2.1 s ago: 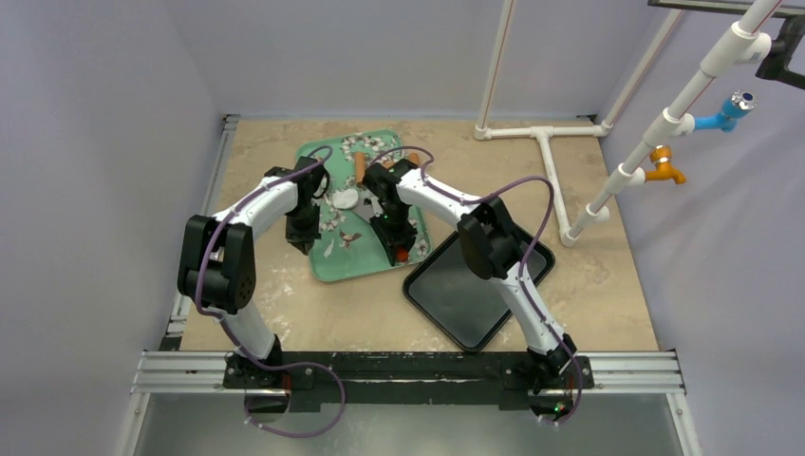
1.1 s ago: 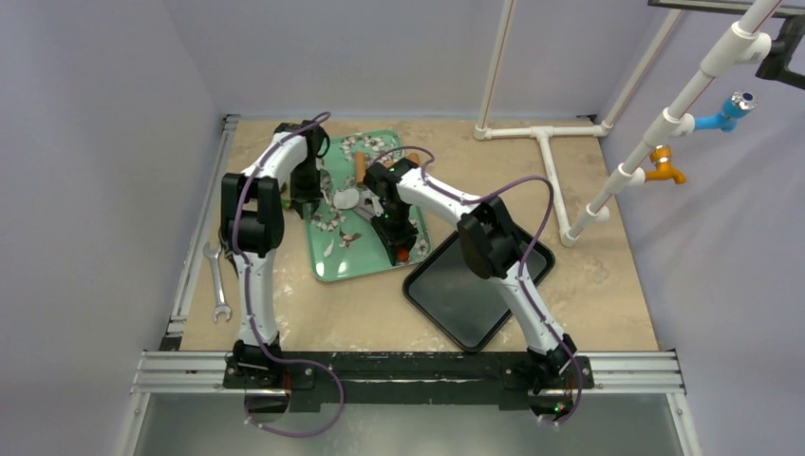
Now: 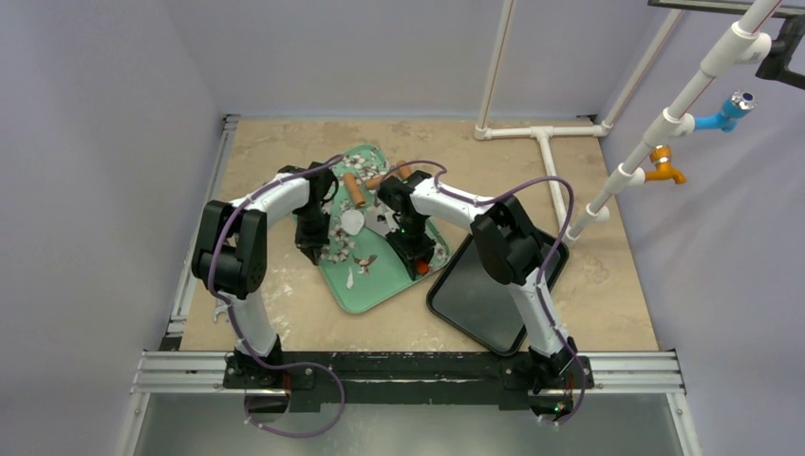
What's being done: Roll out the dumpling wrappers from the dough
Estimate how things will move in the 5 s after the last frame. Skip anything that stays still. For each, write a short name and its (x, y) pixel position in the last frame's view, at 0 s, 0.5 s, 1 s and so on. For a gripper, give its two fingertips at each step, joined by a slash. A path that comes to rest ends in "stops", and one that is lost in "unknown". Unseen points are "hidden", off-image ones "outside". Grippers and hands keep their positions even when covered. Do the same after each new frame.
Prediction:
round white dough wrapper: (352, 222) (342, 225) (337, 222) (338, 223) (338, 225) (341, 225) (345, 224) (352, 215) (367, 199) hidden hidden
metal scraper with orange handle: (395, 241) (388, 246) (377, 243) (373, 246) (370, 249) (372, 252) (377, 253) (382, 246) (395, 232) (399, 230) (402, 228)
right gripper: (414, 278)/(429, 266) (408, 281)/(423, 268) (394, 279)/(411, 266) (387, 281)/(404, 269) (381, 284)/(399, 272) (385, 287)/(404, 275) (392, 289)/(409, 276) (396, 282)/(414, 270) (405, 271)/(424, 261) stops

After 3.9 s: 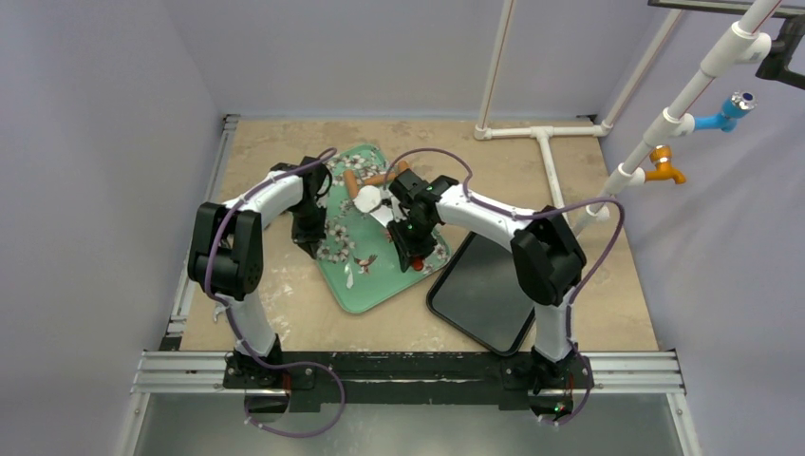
green floral tray: (370, 229) (367, 228) (364, 227) (361, 226) (358, 224) (356, 223) (353, 222) (350, 221) (347, 219) stops
black tray: (497, 281) (493, 278) (490, 275) (486, 273) (483, 270) (479, 267) (476, 265) (472, 262) (469, 259) (465, 257) (461, 254)
metal scraper with orange handle: (395, 232) (398, 230) (401, 228) (405, 227) (408, 225) (411, 223) (414, 222) (417, 220) (420, 218) (424, 217) (427, 215)
wooden dough roller: (371, 180) (369, 179) (368, 179) (366, 178) (364, 178) (362, 177) (361, 176) (359, 176) stops
left gripper: (311, 258)/(317, 256) (315, 256)/(321, 254) (318, 255)/(325, 252) (322, 253)/(329, 251) (326, 251)/(333, 249) (330, 249)/(337, 247) (334, 247)/(341, 245) (338, 246)/(345, 244) (342, 244)/(349, 242) (346, 242)/(353, 240) (349, 240)/(356, 238)
right gripper: (405, 271)/(424, 261) (407, 270)/(426, 260) (410, 268)/(428, 259) (412, 267)/(430, 258) (415, 266)/(433, 257) (417, 265)/(435, 256) (420, 263)/(437, 254) (422, 262)/(439, 253) (425, 261)/(441, 252) stops

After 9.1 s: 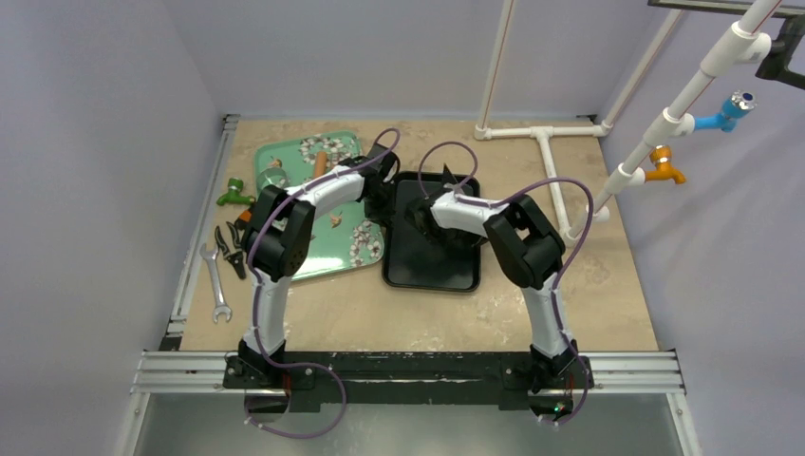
metal scraper with orange handle: (453, 202) (467, 180) (446, 235) (443, 237) (436, 233) (422, 210) (424, 200) (363, 212) (339, 228) (324, 239) (324, 239)
left gripper: (381, 225)/(389, 224) (384, 228)/(391, 227) (384, 228)/(391, 227) (384, 229)/(391, 228) (384, 230)/(391, 229) (381, 229)/(391, 228) (368, 206)/(391, 204) (291, 171)/(316, 171) (279, 179)/(302, 178) (270, 193)/(293, 193) (266, 241)/(286, 243)
right gripper: (450, 248)/(463, 242) (478, 228)/(488, 219) (454, 270)/(469, 265) (449, 270)/(464, 266) (440, 265)/(456, 260) (424, 241)/(439, 237) (430, 229)/(444, 225) (376, 236)/(391, 231) (355, 245)/(379, 242) (350, 233)/(380, 228) (443, 220)/(466, 220)

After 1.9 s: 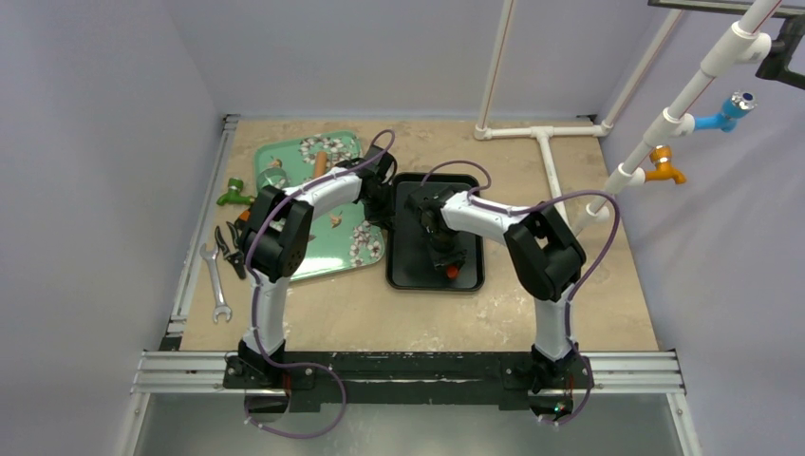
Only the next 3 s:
metal scraper with orange handle: (439, 237) (421, 212) (423, 201) (374, 210) (343, 226) (324, 239) (324, 239)
left gripper: (384, 229)/(391, 228) (384, 233)/(391, 232) (370, 210)/(391, 208) (305, 177)/(330, 176) (280, 177)/(304, 177) (272, 190)/(294, 189) (267, 231)/(287, 233)
right gripper: (444, 270)/(459, 265) (423, 243)/(438, 240) (429, 231)/(443, 227) (385, 235)/(400, 230) (358, 243)/(381, 240) (346, 242)/(377, 239) (423, 220)/(447, 218)

